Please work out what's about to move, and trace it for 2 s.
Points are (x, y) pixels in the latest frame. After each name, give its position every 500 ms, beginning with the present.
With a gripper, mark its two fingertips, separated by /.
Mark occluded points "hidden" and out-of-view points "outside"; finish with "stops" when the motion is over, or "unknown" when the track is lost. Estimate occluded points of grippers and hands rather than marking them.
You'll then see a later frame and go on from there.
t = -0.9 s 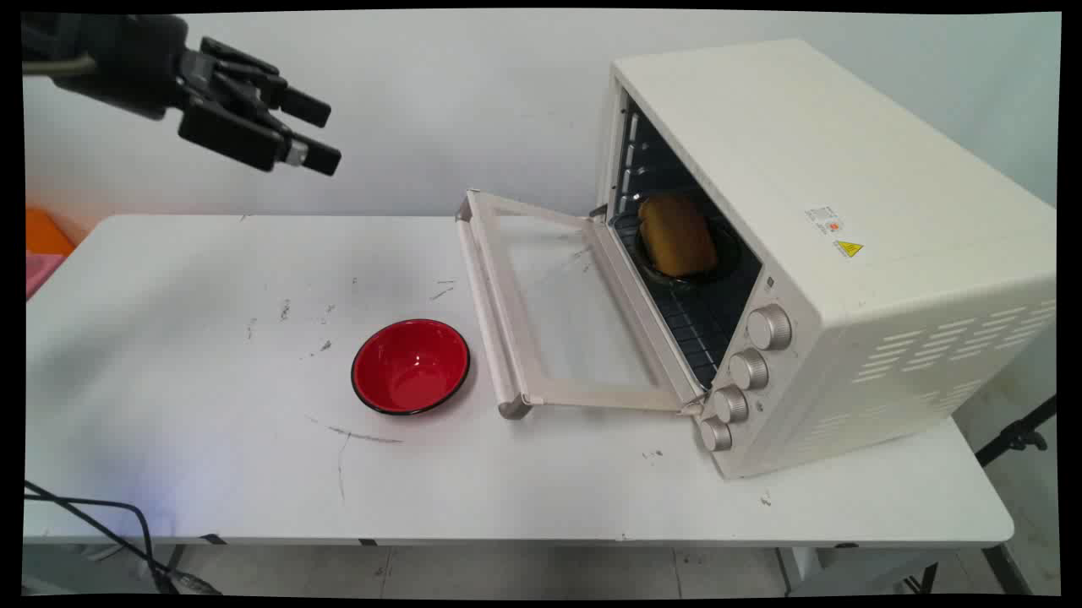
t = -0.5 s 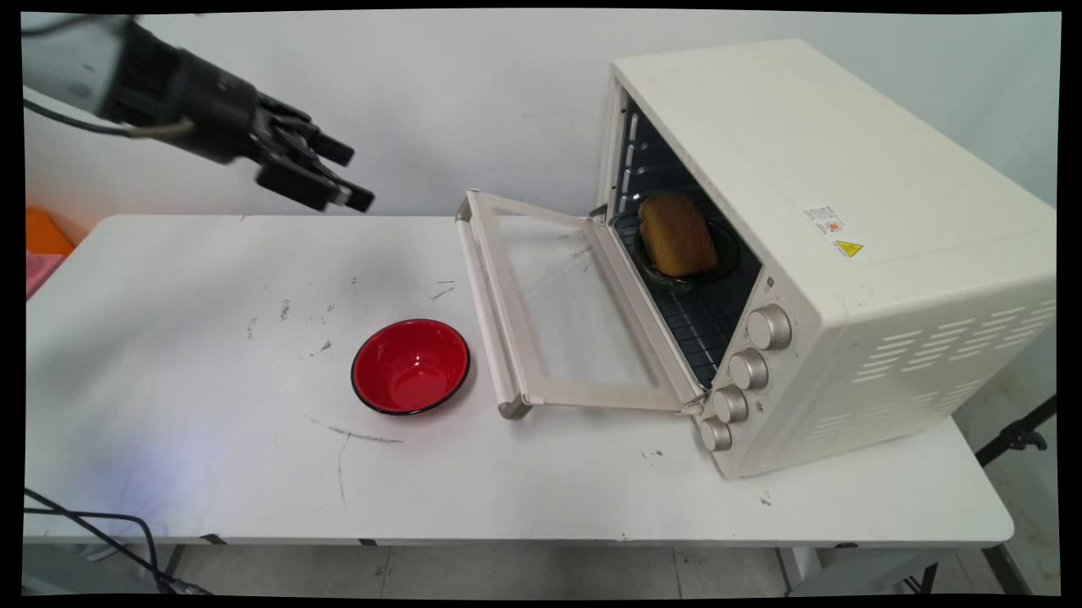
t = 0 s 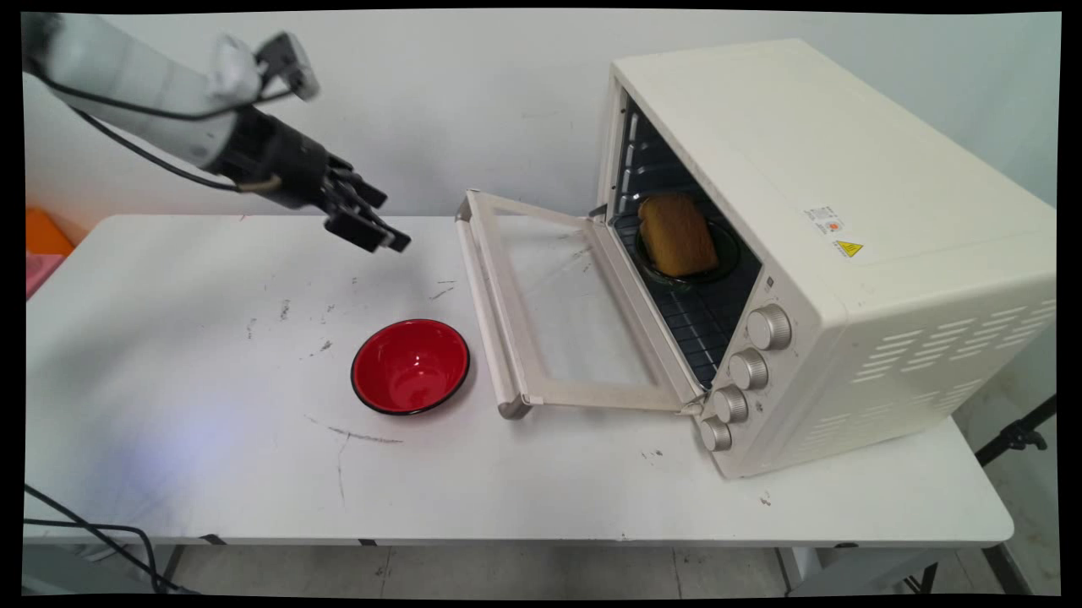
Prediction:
white oven door with glass window: (568, 309) (568, 309) (570, 307) (572, 304) (588, 280)
black robot gripper: (384, 201)/(407, 243) (417, 239)/(439, 281) (446, 263)/(460, 290) (476, 281)/(481, 293) (511, 239)/(513, 249)

